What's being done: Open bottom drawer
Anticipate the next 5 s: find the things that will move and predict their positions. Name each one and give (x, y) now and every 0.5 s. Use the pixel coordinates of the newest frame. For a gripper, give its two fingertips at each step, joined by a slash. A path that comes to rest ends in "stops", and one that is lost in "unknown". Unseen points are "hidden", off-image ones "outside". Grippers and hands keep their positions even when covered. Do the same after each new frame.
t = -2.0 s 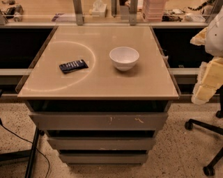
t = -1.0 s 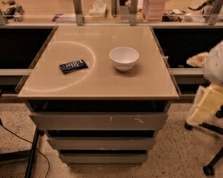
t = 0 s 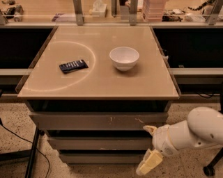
robot gripper with yellow fingers: (144, 128)/(139, 173) (140, 137)/(134, 177) (139, 141)/(132, 177) (141, 138)/(130, 174) (140, 138)/(128, 169) (139, 139)/(128, 166) (136, 143)/(127, 160) (132, 149)/(130, 153) (133, 152)/(133, 154) (127, 151)/(126, 154) (122, 154)/(122, 156)

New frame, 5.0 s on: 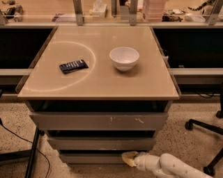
robot gripper with yellow fingers: (122, 154)/(122, 156) (120, 159)/(120, 161) (116, 167)/(115, 169) (118, 167)/(117, 169) (121, 168)/(120, 170) (129, 166)/(125, 173) (140, 158)/(128, 177) (140, 154)/(125, 177) (136, 152)/(121, 177) (133, 151)/(118, 175) (132, 151)/(117, 174)

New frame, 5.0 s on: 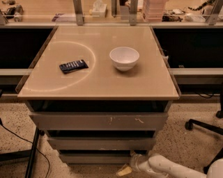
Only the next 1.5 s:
grey drawer: (103, 157) (103, 157) (103, 160) (102, 166)
robot gripper with yellow fingers: (132, 151)/(117, 174) (131, 152)/(116, 176) (131, 154)/(117, 177) (133, 161)/(120, 177)

